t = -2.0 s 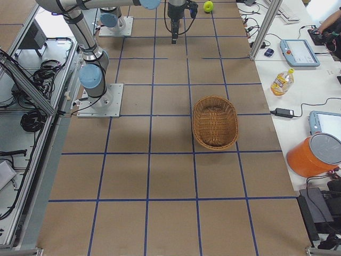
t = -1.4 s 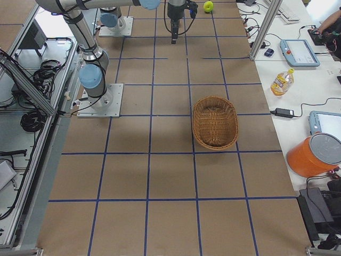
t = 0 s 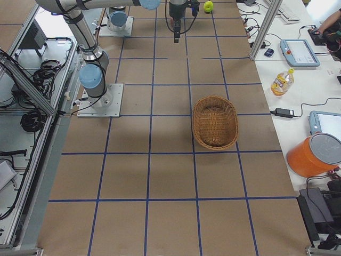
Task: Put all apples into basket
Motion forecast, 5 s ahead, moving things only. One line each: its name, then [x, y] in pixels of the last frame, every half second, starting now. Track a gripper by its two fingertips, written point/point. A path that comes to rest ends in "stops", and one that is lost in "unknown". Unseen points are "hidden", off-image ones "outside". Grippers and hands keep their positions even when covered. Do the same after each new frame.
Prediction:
red apple: hidden hidden hidden hidden hidden [190, 29] [189, 35] [189, 46] [189, 55] stops
robot's left gripper: [181, 6]/[181, 10] [177, 14]/[178, 18] [175, 18]/[175, 22] [176, 20]/[176, 24] [177, 21]/[177, 24] [186, 21]/[187, 25] [192, 37]/[194, 42] [190, 50]/[191, 55] [189, 50]/[190, 57] [195, 32]/[196, 38] [193, 10]/[194, 15]
robot's right gripper: [176, 32]/[176, 43] [176, 32]/[177, 43] [176, 33]/[177, 43] [176, 33]/[177, 43] [176, 33]/[176, 43] [176, 33]/[177, 43] [176, 33]/[177, 43] [176, 34]/[176, 44] [176, 37]/[176, 47] [182, 43]/[182, 53] [189, 45]/[187, 55]

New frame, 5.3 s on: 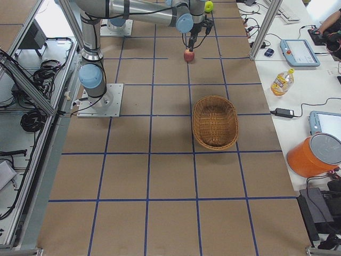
red apple: [189, 55] [189, 55] [189, 55] [189, 55] [190, 54] [195, 51] [201, 56] [206, 72] [209, 93] [213, 114] [214, 119]
dark purple-red apple: hidden hidden [178, 10] [178, 10] [178, 10] [181, 7] hidden hidden hidden [192, 53] [192, 53]
robot's left gripper: [189, 2]/[191, 8] [185, 1]/[186, 7] [180, 6]/[181, 11] [179, 7]/[180, 12] [178, 7]/[179, 13] [182, 5]/[182, 10] [192, 11]/[192, 15] [195, 31]/[196, 36] [192, 47]/[193, 52] [190, 48]/[192, 55] [197, 35]/[199, 41]
robot's right gripper: [194, 42]/[191, 51] [192, 42]/[188, 50] [191, 45]/[187, 54] [191, 48]/[187, 57] [191, 50]/[188, 57] [197, 46]/[193, 53] [205, 52]/[200, 60] [208, 76]/[205, 86] [212, 99]/[210, 109] [214, 112]/[212, 123] [215, 114]/[213, 125]

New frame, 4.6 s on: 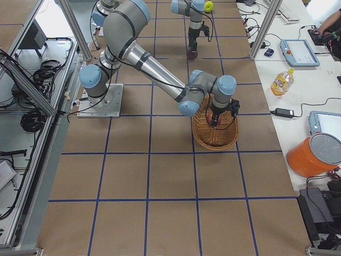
dark purple-red apple: [192, 53] [192, 53] hidden hidden hidden [192, 53] [192, 53] [192, 53] [194, 52] [197, 53] [203, 63]
robot's left gripper: [190, 47]/[193, 54] [199, 27]/[202, 33] [203, 8]/[206, 14] outside/[204, 3] outside [206, 0]/[205, 3] [206, 4]/[206, 6] [207, 5]/[207, 7] [209, 4]/[209, 5] [211, 0]/[211, 2] [211, 5]/[211, 8]
robot's right gripper: [215, 114]/[213, 125] [215, 114]/[213, 125] [216, 106]/[214, 119] [214, 70]/[211, 82] [202, 48]/[198, 57] [196, 43]/[191, 51] [194, 44]/[189, 53] [194, 47]/[189, 55] [193, 50]/[189, 57] [202, 46]/[198, 53] [208, 52]/[203, 60]

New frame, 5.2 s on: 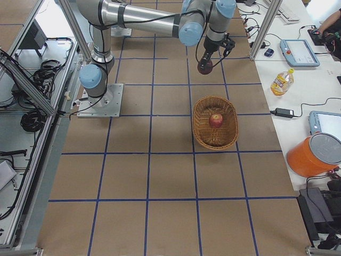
dark purple-red apple: [205, 67] [203, 86] [207, 101] [210, 115] [214, 129] [214, 132] stops
robot's left gripper: [210, 9]/[211, 12] [208, 25]/[209, 30] [201, 39]/[203, 45] [196, 46]/[198, 52] [195, 44]/[196, 51] [199, 23]/[201, 29] [195, 3]/[196, 10] outside/[193, 0] outside stops
robot's right gripper: [207, 60]/[202, 68] [205, 80]/[200, 91] [210, 106]/[208, 118] [215, 120]/[214, 131] [215, 125]/[214, 136] [215, 126]/[213, 139] [210, 106]/[209, 121] [210, 71]/[207, 83] [206, 50]/[202, 60] [204, 46]/[200, 54] [200, 43]/[197, 52]

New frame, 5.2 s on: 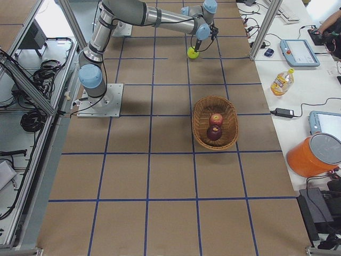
green apple: [193, 52] [193, 52] [194, 51] [196, 49] [203, 58] [210, 67] [211, 81] [211, 95] [211, 108] stops
robot's right gripper: [198, 42]/[195, 51] [195, 45]/[192, 53] [194, 49]/[192, 57] [197, 48]/[195, 55] [205, 47]/[202, 54] [213, 65]/[211, 74] [214, 86]/[214, 96] [214, 97]/[215, 108] [213, 102]/[214, 113] [214, 96]/[215, 108] [205, 70]/[203, 82]

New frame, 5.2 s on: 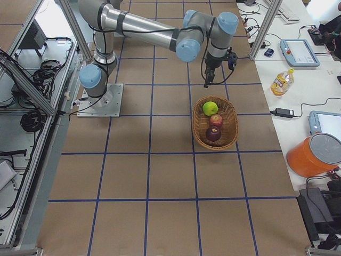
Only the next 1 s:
robot's right gripper: [200, 58]/[198, 70] [179, 42]/[175, 52] [172, 39]/[168, 49]

